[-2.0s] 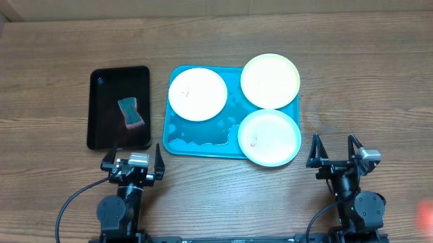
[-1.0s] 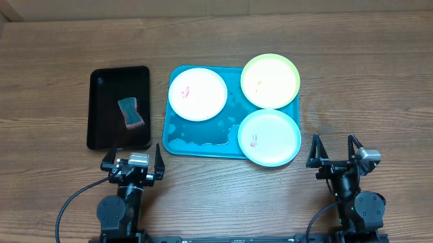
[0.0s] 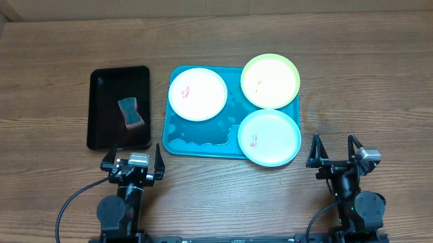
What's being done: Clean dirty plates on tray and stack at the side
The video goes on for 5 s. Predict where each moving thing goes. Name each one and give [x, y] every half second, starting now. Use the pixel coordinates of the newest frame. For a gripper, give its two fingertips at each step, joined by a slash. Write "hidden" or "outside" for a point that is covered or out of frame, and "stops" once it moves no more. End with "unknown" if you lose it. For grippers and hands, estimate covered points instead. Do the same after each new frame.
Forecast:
robot's left gripper: [119, 141]/[156, 145] [119, 141]/[156, 145] [119, 141]/[156, 145] [119, 141]/[156, 145] [119, 141]/[156, 145] [119, 141]/[156, 145] [119, 141]/[156, 145] [119, 141]/[156, 145] [117, 141]/[155, 145] [123, 136]/[161, 143] [120, 127]/[161, 137]
robot's right gripper: [316, 135]/[349, 136] [316, 135]/[349, 136] [316, 135]/[349, 136] [316, 135]/[349, 136] [316, 135]/[349, 136] [316, 135]/[349, 136] [316, 135]/[349, 136] [316, 135]/[349, 136] [320, 134]/[353, 136] [318, 134]/[352, 134] [325, 130]/[361, 128]

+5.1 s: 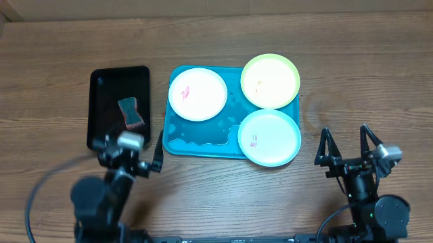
robot's left gripper: [119, 120]/[160, 131] [125, 80]/[161, 89] [136, 79]/[168, 84] [113, 90]/[148, 82] [111, 101]/[143, 89] [109, 98]/[141, 85] [109, 97]/[141, 84] [109, 96]/[141, 83] [117, 108]/[146, 97] [123, 113]/[138, 106] [134, 112]/[134, 111]
robot's right gripper: [325, 128]/[361, 125] [318, 100]/[356, 101] [286, 72]/[316, 75] [253, 73]/[274, 77] [231, 81]/[246, 84] [230, 91]/[239, 93] [222, 92]/[231, 94] [224, 95]/[230, 97] [229, 101]/[229, 101] [232, 103]/[232, 103] [232, 103]/[232, 103]

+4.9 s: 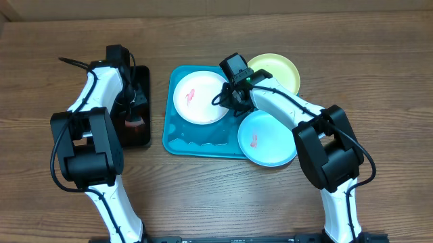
green and pink sponge: [133, 114] [134, 102] [182, 86] [186, 103] [190, 110] [196, 111] [201, 112] [199, 109] [196, 103] [200, 105] [205, 104]
white plate: [202, 98] [202, 99] [201, 107] [202, 108] [203, 108] [203, 107] [204, 106] [206, 104] stops
robot's left gripper: [133, 112]/[134, 111] [134, 95]/[134, 95] [185, 80]/[185, 80] [187, 101]/[187, 101] [198, 107]/[198, 107] [186, 105]/[186, 105] [206, 105]/[206, 105] [188, 109]/[188, 109] [202, 95]/[202, 95] [193, 94]/[193, 94] [210, 97]/[211, 97]

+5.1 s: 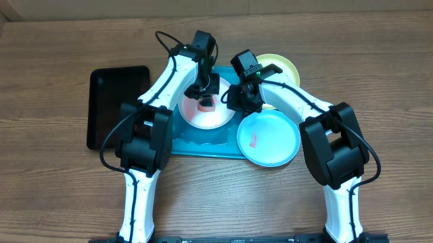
green and pink sponge: [206, 103] [185, 101] [179, 65] [171, 64] [164, 64] [163, 64] [163, 64] [170, 68] [186, 76] stops
white plate: [207, 102] [204, 103] [206, 105] [213, 88] [219, 71] [224, 69] [223, 80] [293, 72] [349, 88] [344, 103] [342, 104]
robot's left gripper: [206, 95]/[206, 95] [184, 91]/[184, 91] [175, 54]/[175, 54] [160, 53]/[161, 53] [160, 54]/[161, 54] [160, 54]/[161, 54] [160, 54]/[161, 54] [169, 58]/[170, 58] [186, 67]/[186, 67] stops
robot's right gripper: [235, 108]/[235, 108] [234, 109]/[234, 109] [236, 109]/[236, 109] [245, 91]/[245, 91] [246, 79]/[247, 79] [249, 75]/[249, 75] [251, 86]/[251, 86] [335, 84]/[335, 84] [373, 112]/[373, 112] [365, 121]/[370, 127] [338, 120]/[348, 129]

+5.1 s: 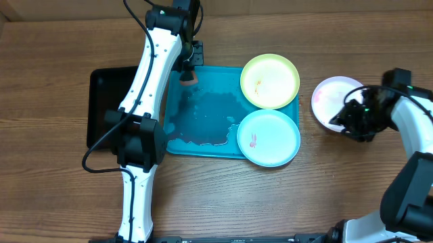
green and pink sponge: [188, 78] [189, 78] [189, 78] [187, 76] [180, 70] [173, 64] [173, 64] [173, 70] [184, 89] [197, 110] [197, 117]
light blue plate: [269, 138] [269, 138] [268, 139] [261, 138] [233, 123] [204, 109] [205, 110] [206, 112] stops
robot's left gripper: [189, 68]/[189, 68] [189, 67]/[189, 67] [189, 67]/[189, 67] [189, 67]/[189, 67] [181, 58]/[181, 58] [172, 53]/[173, 53] [172, 53]/[173, 53] [173, 59]/[173, 59] [191, 79]/[191, 79] [197, 101]/[197, 101] [196, 108]/[196, 108]
robot's right gripper: [329, 123]/[340, 131] [299, 140]/[309, 144] [298, 152]/[298, 152] [287, 138]/[287, 139] [244, 118]/[244, 118] [234, 114]/[236, 115] [231, 110]/[241, 110] [237, 112]/[237, 112] stops

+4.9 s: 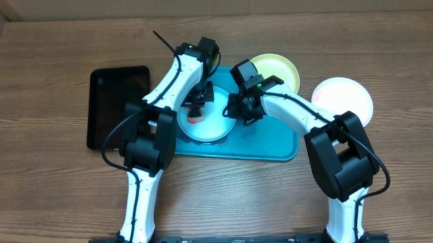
green and pink sponge: [196, 116] [203, 119] [193, 124] [211, 109] [201, 113] [194, 115] [193, 112] [198, 110] [208, 108] [198, 110] [206, 120]
robot's left gripper: [194, 107]/[195, 107] [210, 113]/[210, 113] [193, 117]/[193, 117] [217, 101]/[217, 101] [190, 106]/[191, 106] [215, 116]/[215, 116] [203, 101]/[203, 101] [195, 115]/[195, 115] [212, 101]/[213, 101] [190, 108]/[191, 108] [217, 105]/[217, 105]

